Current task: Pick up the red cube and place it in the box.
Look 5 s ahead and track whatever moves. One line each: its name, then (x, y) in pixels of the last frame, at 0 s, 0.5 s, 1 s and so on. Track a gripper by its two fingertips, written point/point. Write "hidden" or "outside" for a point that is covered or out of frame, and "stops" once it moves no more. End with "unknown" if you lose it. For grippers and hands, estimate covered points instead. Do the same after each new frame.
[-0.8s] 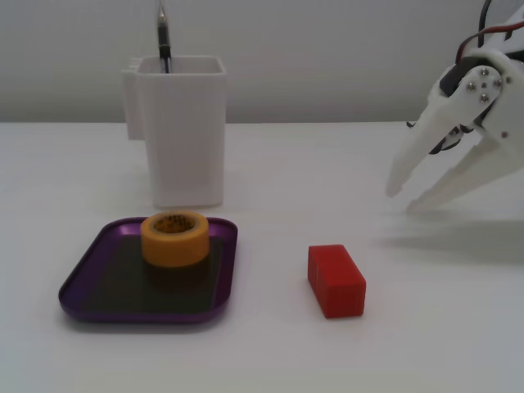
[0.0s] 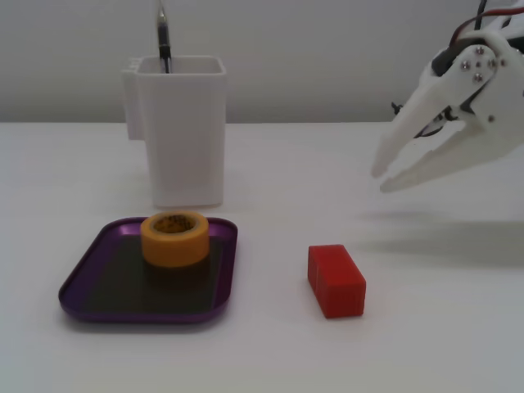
red block: (337, 281) (337, 281) (337, 281) (337, 281) (346, 280) (320, 233) (246, 237) (172, 240) (153, 259) (169, 276) (173, 280)
white gripper: (375, 175)/(383, 189) (331, 47)/(360, 79) (289, 187)/(378, 198) (276, 267)/(384, 267) (305, 283)/(378, 280) (286, 235)/(343, 229) (211, 235)/(272, 232) (135, 236)/(200, 234) (117, 254)/(179, 253) (134, 270)/(194, 266) (103, 151)/(183, 170)

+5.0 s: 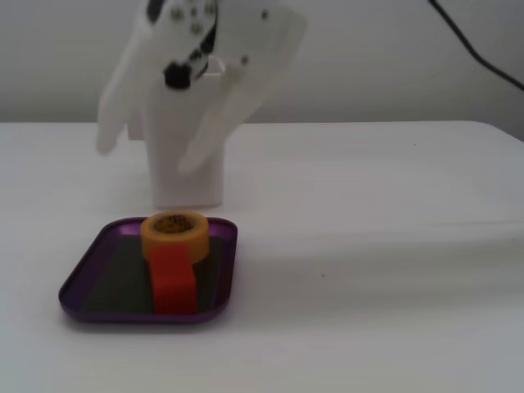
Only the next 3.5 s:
white gripper: (103, 151)/(183, 170) outside (359, 106)/(409, 146) (371, 149)/(421, 185) (404, 198)/(431, 217) (421, 211)/(433, 222) stops

